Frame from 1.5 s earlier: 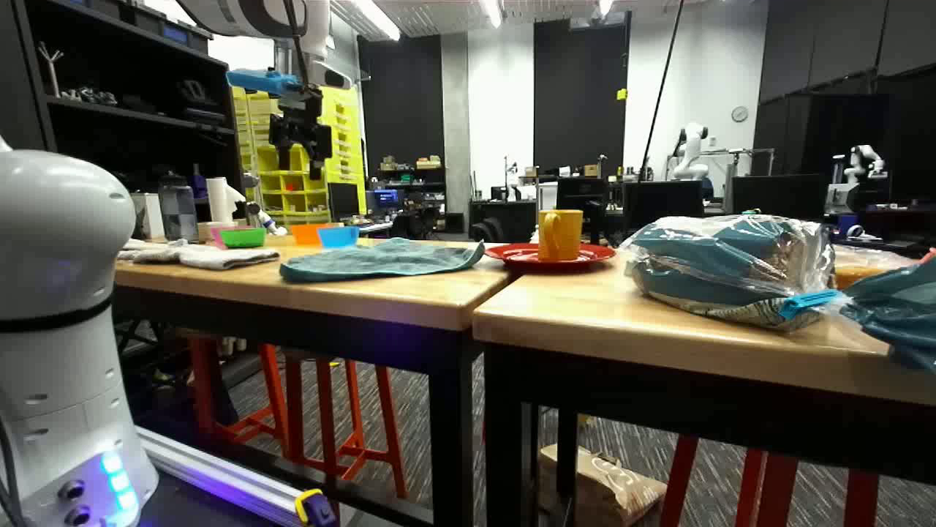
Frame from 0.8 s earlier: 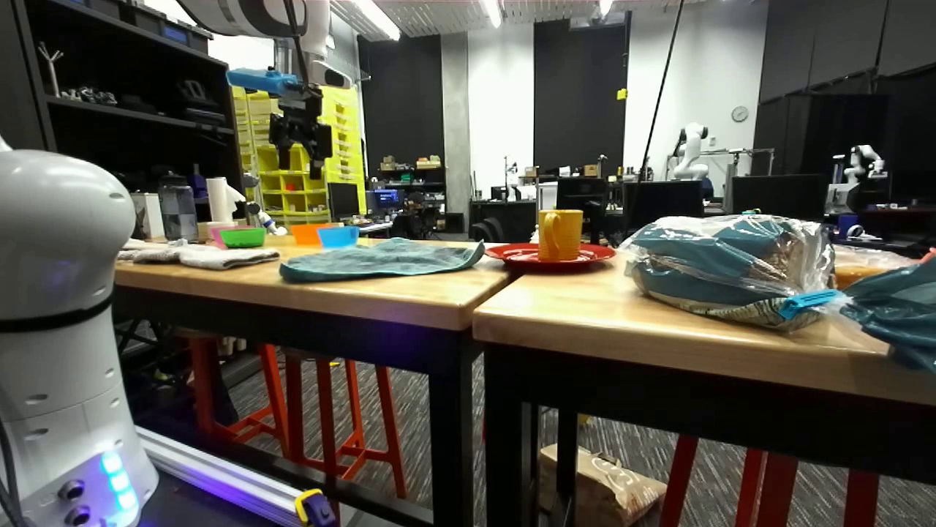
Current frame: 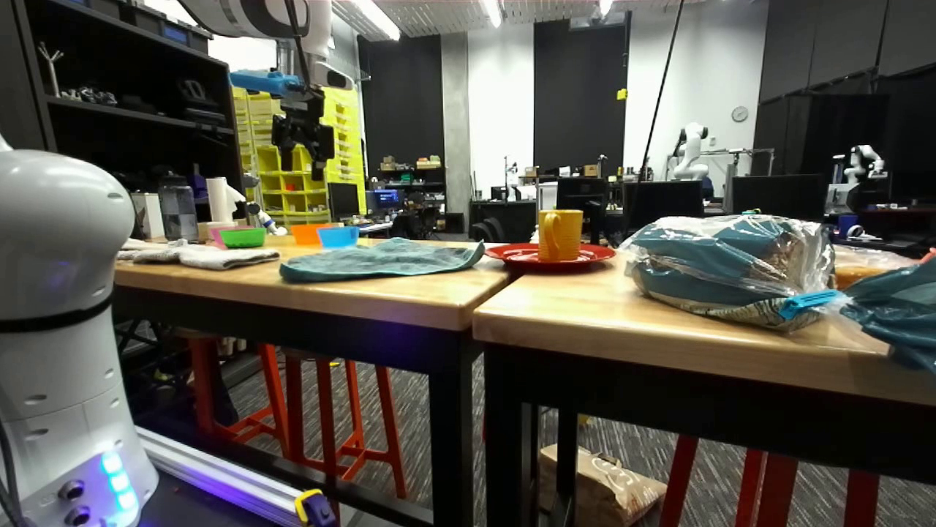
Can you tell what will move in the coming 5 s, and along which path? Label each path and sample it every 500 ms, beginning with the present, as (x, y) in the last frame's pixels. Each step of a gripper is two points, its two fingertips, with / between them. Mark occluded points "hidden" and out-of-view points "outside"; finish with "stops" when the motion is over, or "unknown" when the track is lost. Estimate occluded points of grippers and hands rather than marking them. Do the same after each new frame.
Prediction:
gripper: (317, 183)/(289, 174) (328, 190)/(302, 181) (331, 208)/(312, 200) (312, 221)/(303, 214) (291, 233)/(294, 227) (274, 253)/(283, 247) (286, 263)/(296, 253) (291, 273)/(303, 263) (300, 279)/(305, 274) (317, 267)/(317, 267) (348, 227)/(348, 227)

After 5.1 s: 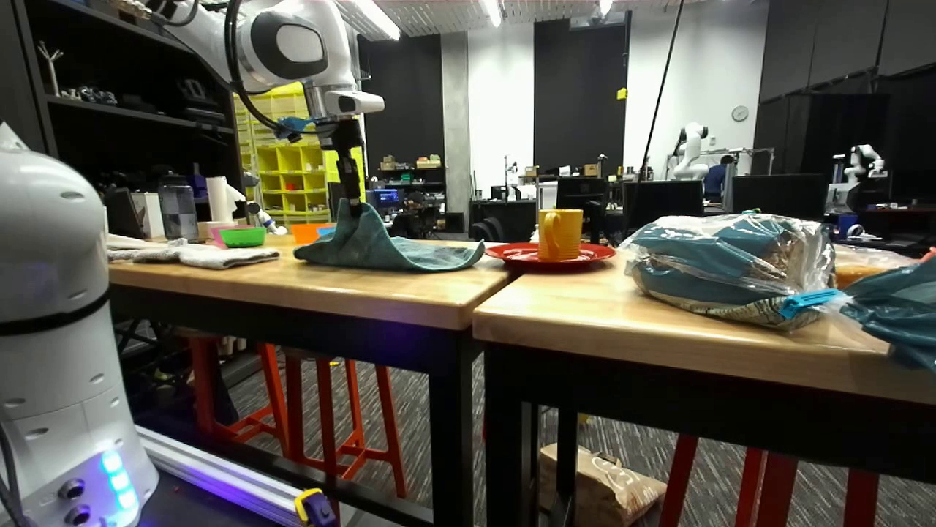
gripper: (358, 220)/(358, 219) (379, 216)/(379, 216) (368, 212)/(368, 212) (376, 212)/(376, 211) (383, 217)/(382, 216) (386, 220)/(383, 213) (405, 221)/(398, 214) (423, 223)/(415, 216) (437, 224)/(428, 220) stops

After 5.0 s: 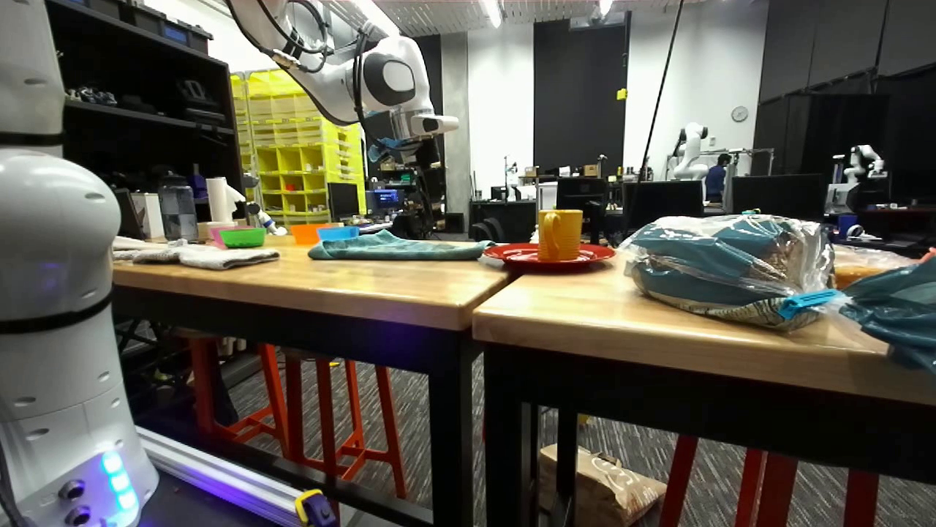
teal towel: (395, 249) (395, 249) (395, 249) (395, 249) (396, 249) (399, 246) (395, 240) (381, 239) (366, 240) (351, 240) (342, 243)
gripper: (438, 222)/(430, 219) (449, 228)/(445, 224) (464, 240)/(463, 236) (469, 252)/(470, 249) (474, 258)/(475, 256) (470, 245)/(470, 245) (446, 219)/(446, 218) (406, 213)/(405, 212) (365, 211)/(364, 211) (329, 212)/(328, 211) (309, 217)/(307, 217)

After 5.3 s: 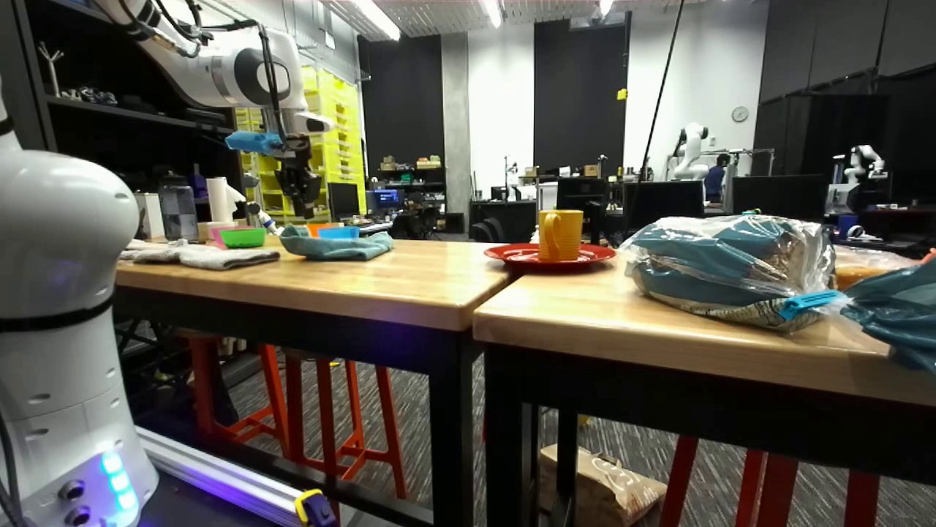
teal towel: (336, 246) (336, 246) (336, 246) (336, 246) (336, 246) (338, 246) (342, 246) (340, 245) (333, 244) (325, 243) (317, 243)
gripper: (309, 220)/(301, 217) (322, 217)/(302, 211) (344, 234)/(325, 228) (361, 248)/(346, 242) (374, 254)/(360, 249) (370, 259)/(360, 257) (364, 257)/(362, 257) (364, 243)/(363, 243) (345, 235)/(344, 235) (321, 238)/(319, 238) (319, 243)/(317, 243)

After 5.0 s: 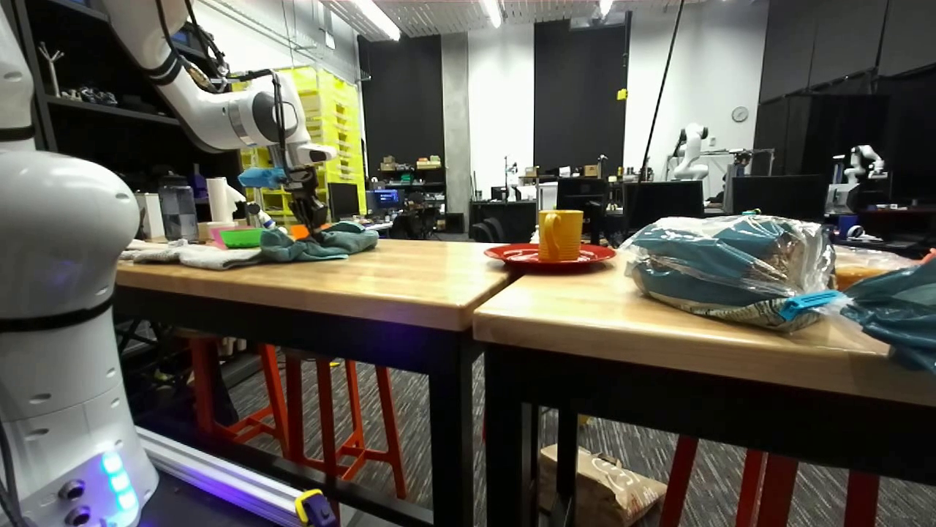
gripper: (319, 243)/(317, 243) (319, 244)/(317, 244) (314, 240)/(311, 240) (335, 228)/(321, 224) (334, 216)/(312, 214) (312, 207)/(285, 207) (281, 210)/(246, 203) (263, 222)/(225, 210) (262, 222)/(224, 209) (264, 227)/(227, 214) (259, 240)/(226, 223)

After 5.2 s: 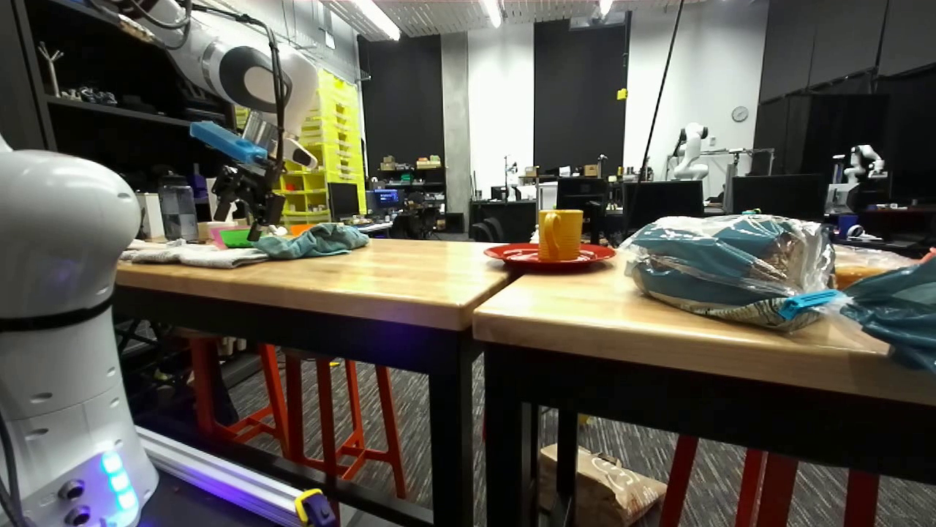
gripper: (251, 242)/(220, 223) (248, 251)/(219, 231) (244, 261)/(213, 242) (235, 258)/(201, 240) (231, 259)/(197, 242) (233, 255)/(198, 238) (233, 255)/(198, 238) (238, 256)/(204, 238) (251, 258)/(219, 241) (254, 266)/(224, 249) (242, 265)/(220, 249)

